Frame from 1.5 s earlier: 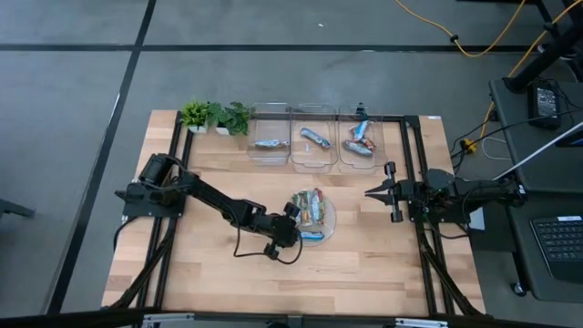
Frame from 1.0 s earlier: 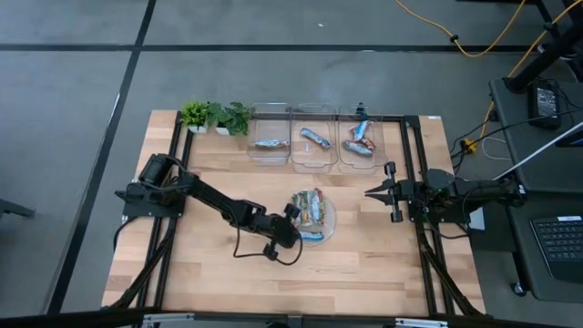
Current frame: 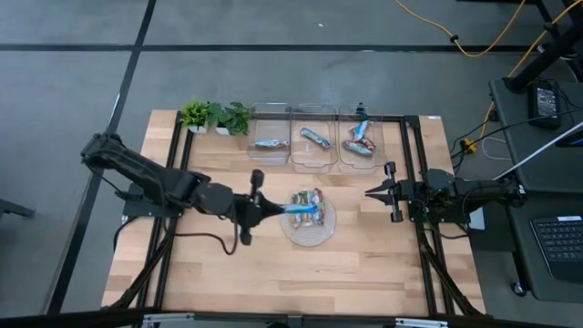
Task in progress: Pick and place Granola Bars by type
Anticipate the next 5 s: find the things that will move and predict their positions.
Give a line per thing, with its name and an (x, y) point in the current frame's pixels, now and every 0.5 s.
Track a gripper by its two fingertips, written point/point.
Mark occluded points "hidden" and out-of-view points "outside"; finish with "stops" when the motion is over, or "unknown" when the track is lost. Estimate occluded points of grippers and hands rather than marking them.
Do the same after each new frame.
blue granola bar: (299, 209) (302, 171) (305, 132) (310, 104) (318, 113) (321, 123) (319, 133) (315, 141) (314, 146) (313, 148) (312, 155)
robot's left gripper: (285, 210)/(285, 210) (280, 183)/(280, 183) (277, 114)/(277, 114) (301, 105)/(301, 106) (310, 113)/(310, 113) (316, 125)/(316, 125) (315, 132)/(315, 132) (310, 142)/(310, 142) (309, 147)/(309, 147) stops

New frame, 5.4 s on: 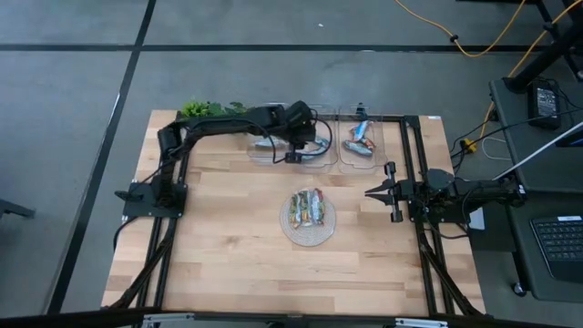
robot's left gripper: (308, 139)/(308, 143) (285, 129)/(285, 133) (279, 168)/(278, 172) (273, 204)/(271, 208) (282, 204)/(279, 209) (290, 212)/(281, 225) (298, 224)/(289, 234) (301, 220)/(294, 229) (301, 222)/(294, 230) stops

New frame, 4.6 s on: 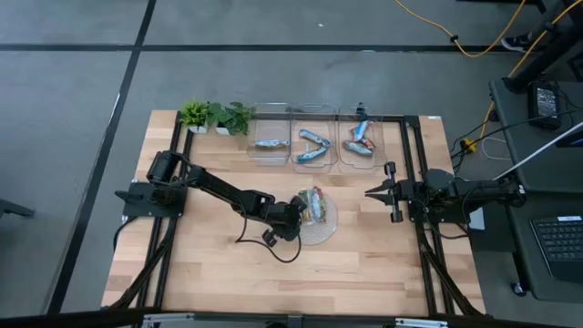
green granola bar: hidden hidden (305, 211) (302, 180) (292, 169) (281, 129) hidden hidden hidden hidden hidden
robot's left gripper: (301, 224)/(297, 230) (300, 226)/(298, 228) (305, 224)/(305, 225) (303, 187)/(303, 188) (294, 173)/(294, 174) (284, 126)/(284, 127) (277, 104)/(278, 105) (277, 105)/(277, 105) (281, 119)/(282, 120) (280, 123)/(280, 123) (273, 129)/(273, 129)

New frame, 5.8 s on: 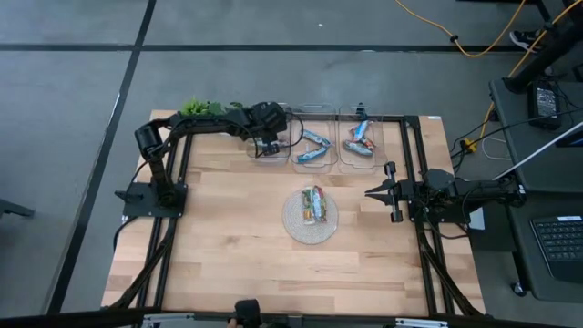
robot's left gripper: (273, 127)/(275, 133) (282, 121)/(283, 129) (288, 141)/(288, 149) (293, 183)/(290, 191) (299, 208)/(294, 216) (308, 219)/(299, 230) (313, 222)/(303, 231) (314, 218)/(305, 227) stops

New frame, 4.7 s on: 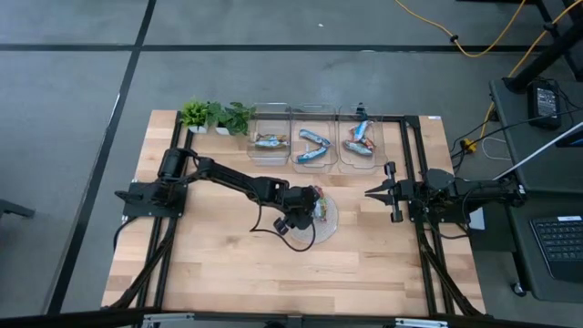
green granola bar: hidden hidden hidden (308, 200) (305, 191) (301, 169) (302, 142) (308, 123) (310, 130) (306, 135) (293, 136)
robot's left gripper: (315, 214)/(307, 222) (315, 216)/(308, 223) (313, 217)/(309, 222) (313, 211)/(310, 214) (308, 205)/(306, 209) (305, 190)/(303, 193) (311, 146)/(311, 151) (319, 119)/(319, 120) (326, 127)/(326, 129) (318, 128)/(318, 129) (305, 127)/(305, 128)

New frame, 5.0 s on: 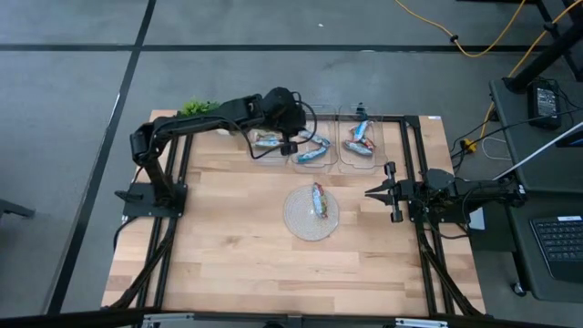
green granola bar: (293, 136) (276, 142) (271, 151) (271, 155) hidden (271, 155) stops
robot's left gripper: (305, 127)/(305, 128) (287, 126)/(287, 127) (278, 135)/(278, 136) (279, 135)/(279, 138) (288, 139)/(288, 146) (300, 184)/(296, 193) (317, 206)/(309, 218) (324, 207)/(316, 218) (316, 201)/(308, 213) (279, 178)/(276, 193) (240, 169)/(240, 170)

